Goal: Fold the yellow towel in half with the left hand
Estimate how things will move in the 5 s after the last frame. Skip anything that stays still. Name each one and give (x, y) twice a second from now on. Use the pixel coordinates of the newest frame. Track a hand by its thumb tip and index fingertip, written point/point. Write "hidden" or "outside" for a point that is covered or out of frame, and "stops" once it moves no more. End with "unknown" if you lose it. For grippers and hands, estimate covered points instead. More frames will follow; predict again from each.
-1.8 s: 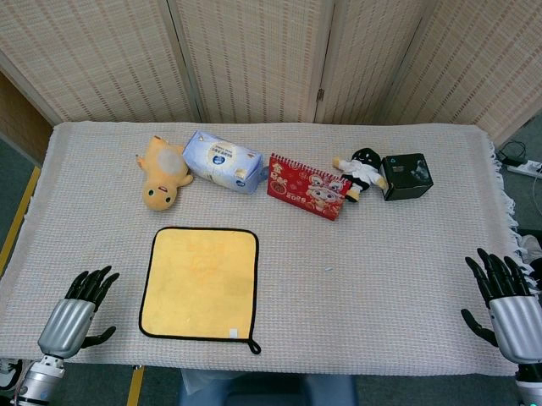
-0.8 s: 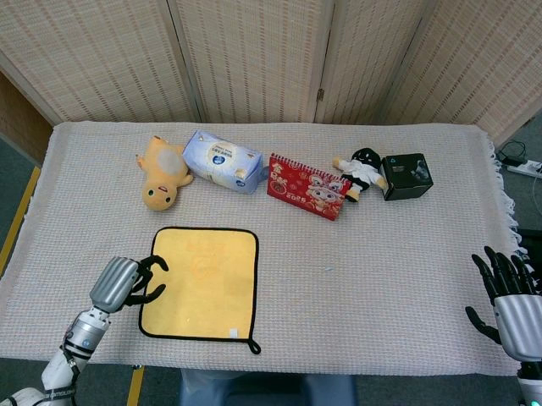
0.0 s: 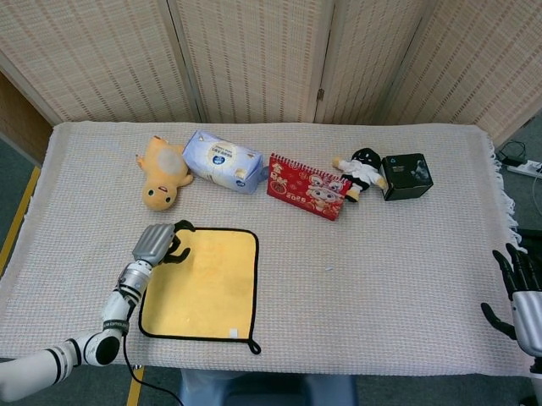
yellow towel with black backing: (201, 283) (201, 283) (201, 283) (201, 283) (201, 284) (201, 285) (200, 293) (199, 301) (198, 305) stops
left robot hand: (189, 249)/(194, 230) (196, 241)/(199, 225) (200, 235)/(203, 224) (204, 234)/(207, 228) (206, 234)/(208, 230) (210, 239)/(212, 236) (208, 271)/(210, 267) (205, 301)/(207, 296) (201, 318)/(203, 313) (195, 327)/(197, 321) (191, 333)/(195, 321)
right robot hand: (483, 304)/(494, 250) (489, 303)/(502, 250) (496, 304)/(510, 250) (498, 304)/(514, 250) (499, 304)/(515, 250) (495, 307)/(509, 254) (488, 314)/(501, 260) (482, 318)/(494, 265) (477, 321)/(487, 268) (474, 321)/(482, 268) (473, 321)/(480, 268)

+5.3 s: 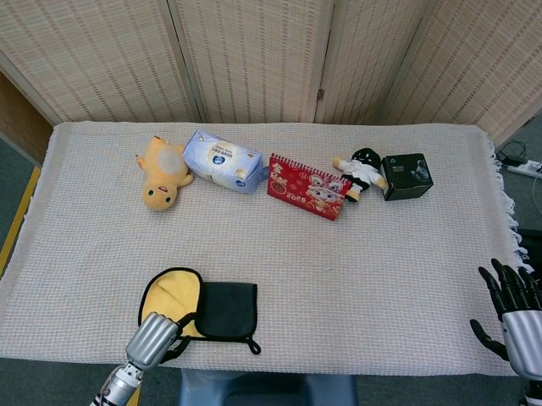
left robot hand: (189, 338)/(196, 316) (181, 300)/(190, 287) (186, 288)/(202, 263) (192, 280)/(204, 265) (195, 280)/(203, 270) (193, 277)/(196, 273) (183, 282)/(185, 279) (169, 298)/(171, 293) (158, 319)/(161, 314) (151, 326)/(157, 316) (133, 314)/(148, 281)

